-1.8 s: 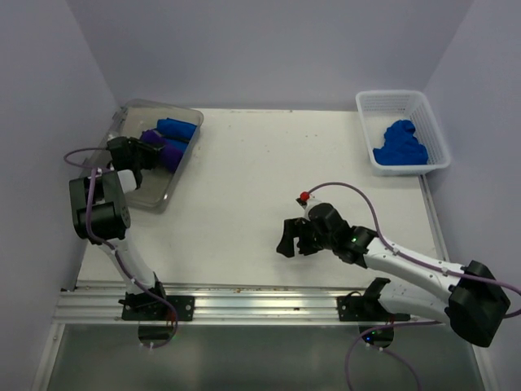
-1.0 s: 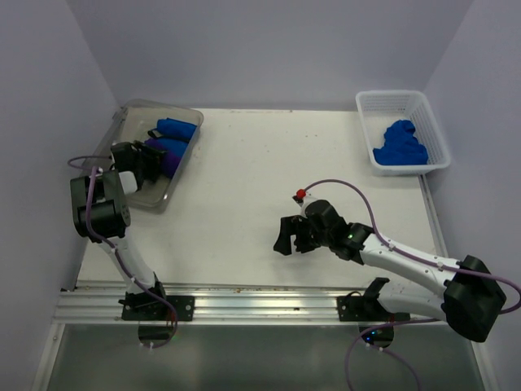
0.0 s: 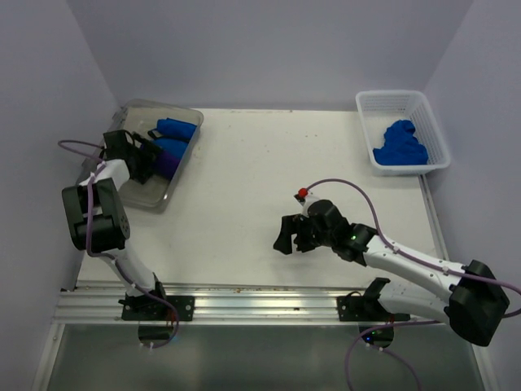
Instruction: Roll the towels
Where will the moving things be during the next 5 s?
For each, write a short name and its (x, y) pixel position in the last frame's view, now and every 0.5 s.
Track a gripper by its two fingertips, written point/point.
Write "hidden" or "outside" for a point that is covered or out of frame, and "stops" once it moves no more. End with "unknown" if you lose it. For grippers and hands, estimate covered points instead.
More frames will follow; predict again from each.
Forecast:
rolled purple towel: (159, 162) (159, 162) (159, 162) (158, 164) (157, 164) (157, 161) (160, 157) (163, 151) (164, 149) (163, 152) (162, 153)
robot's left gripper: (152, 173)/(163, 151) (149, 168)/(159, 151) (152, 179)/(159, 162) (150, 186)/(156, 163) (142, 181)/(150, 161) (158, 181)/(159, 179) (166, 173)/(167, 171) (162, 160)/(163, 158) (166, 172)/(173, 164) (155, 171)/(166, 161) (145, 166)/(159, 157)
robot's right gripper: (274, 246)/(293, 241) (274, 246)/(293, 241) (274, 245)/(293, 240) (275, 245)/(293, 239) (274, 245)/(293, 240) (277, 243)/(296, 239) (278, 242)/(297, 237) (279, 241)/(298, 236) (279, 241)/(299, 237) (279, 241)/(299, 237) (305, 199)/(330, 199)

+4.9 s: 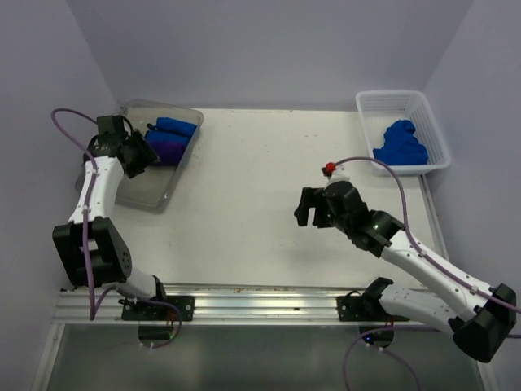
loose blue towel: (401, 147) (400, 147) (399, 147) (398, 147) (396, 116) (333, 178) (318, 200) (317, 201) (316, 200) (299, 188) (280, 178)
robot's left gripper: (145, 169)/(159, 160) (196, 173)/(218, 168) (227, 202)/(249, 202) (231, 206)/(252, 205) (229, 202)/(251, 202) (195, 183)/(218, 176) (222, 210)/(245, 207) (251, 223)/(267, 222) (262, 211)/(262, 211) (243, 180)/(243, 180) (226, 154)/(226, 154)
robot's right gripper: (296, 213)/(320, 211) (364, 134)/(389, 149) (387, 136)/(406, 149) (394, 146)/(394, 146) (420, 69)/(420, 69) (273, 174)/(277, 174) (321, 174)/(340, 179) (336, 188)/(356, 195) (344, 187)/(363, 195) (342, 178)/(362, 189) (355, 136)/(355, 136)

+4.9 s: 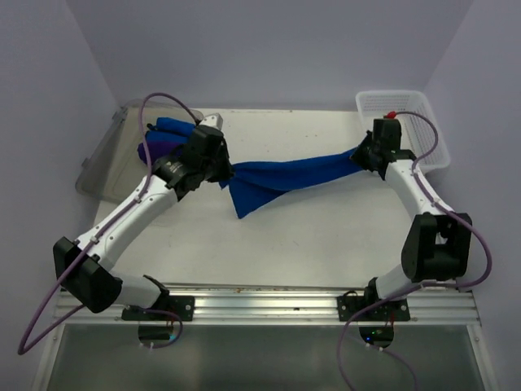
loose blue towel: (286, 178) (266, 179) (247, 179) (246, 178) (245, 161) (253, 166) (272, 209) (271, 209) (271, 209) (271, 209) (286, 202)
robot's left gripper: (233, 170)/(233, 170) (201, 124)/(201, 124) (196, 150)/(196, 150) (194, 150)/(194, 150) (180, 119)/(180, 119) (176, 110)/(176, 110) (212, 144)/(231, 140) (199, 204)/(214, 199) (212, 209)/(223, 203) (217, 207)/(224, 204) (218, 183)/(218, 183)
robot's right gripper: (352, 158)/(352, 158) (361, 114)/(363, 115) (306, 178)/(322, 184) (308, 182)/(314, 184) (334, 143)/(334, 143) (372, 174)/(372, 174) (357, 226)/(357, 226) (353, 223)/(353, 223) (352, 223)/(352, 223) (352, 223)/(352, 223) (352, 218)/(352, 218)

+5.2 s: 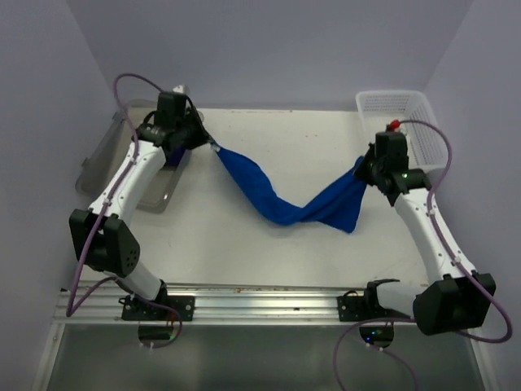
loose blue towel: (296, 198) (302, 180) (286, 199) (287, 200) (287, 198) (288, 199) (289, 200) (288, 200) (287, 199) stops
robot's left gripper: (211, 139)/(211, 139) (182, 157)/(182, 157) (195, 218)/(195, 218) (175, 197)/(175, 197) stops
robot's right gripper: (357, 170)/(357, 170) (379, 181)/(383, 184) (358, 232)/(371, 242) (364, 228)/(375, 238) (366, 226)/(371, 231) (368, 225)/(375, 233) (372, 234)/(379, 242) (372, 229)/(373, 230) (368, 226)/(372, 231) (362, 222)/(373, 234) (357, 217)/(363, 223)

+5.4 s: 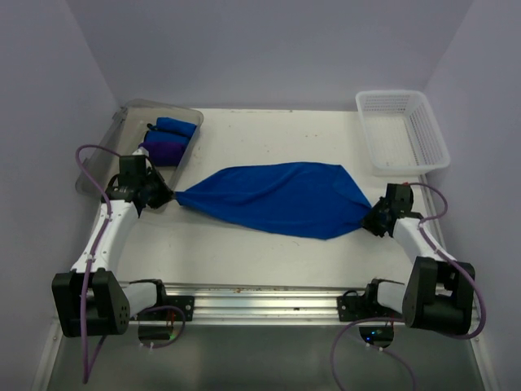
loose blue towel: (284, 200) (285, 200) (280, 196) (285, 187) (278, 202) (294, 220) (290, 240) (277, 240) (271, 219) (271, 222) (272, 227)
robot's left gripper: (175, 196)/(175, 196) (175, 196)/(175, 196) (174, 193)/(174, 193) (164, 156)/(164, 156) (137, 136)/(137, 136) (115, 161)/(115, 161) (141, 175)/(141, 175) (174, 194)/(174, 194) (173, 178)/(173, 178) (167, 189)/(167, 189) (168, 219)/(168, 219)
robot's right gripper: (360, 222)/(364, 225) (365, 228)/(365, 228) (377, 209)/(377, 209) (400, 177)/(400, 177) (427, 191)/(427, 191) (482, 211)/(482, 211) (441, 213)/(441, 213) (376, 201)/(376, 201) (372, 172)/(372, 172) (381, 195)/(381, 195) (376, 220)/(376, 220)

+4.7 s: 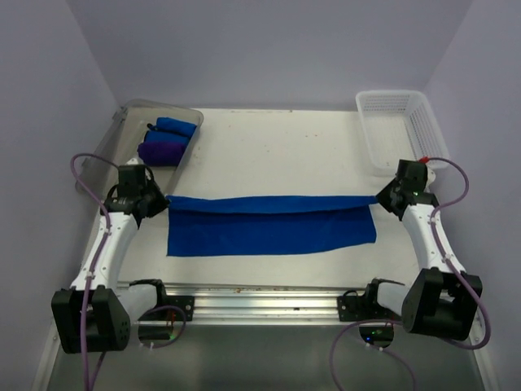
robot's left gripper: (168, 204)/(168, 204) (169, 220)/(169, 220) (165, 221)/(165, 221) (166, 232)/(166, 232) (160, 234)/(172, 222) (193, 225)/(201, 219) (190, 233)/(199, 227) stops
robot's right gripper: (380, 201)/(380, 201) (376, 223)/(376, 223) (388, 227)/(388, 227) (384, 235)/(384, 235) (376, 221)/(386, 232) (355, 213)/(357, 214) (362, 206)/(367, 209) (365, 200)/(373, 206) (367, 201)/(377, 207) (368, 203)/(376, 207) (371, 207)/(371, 207)

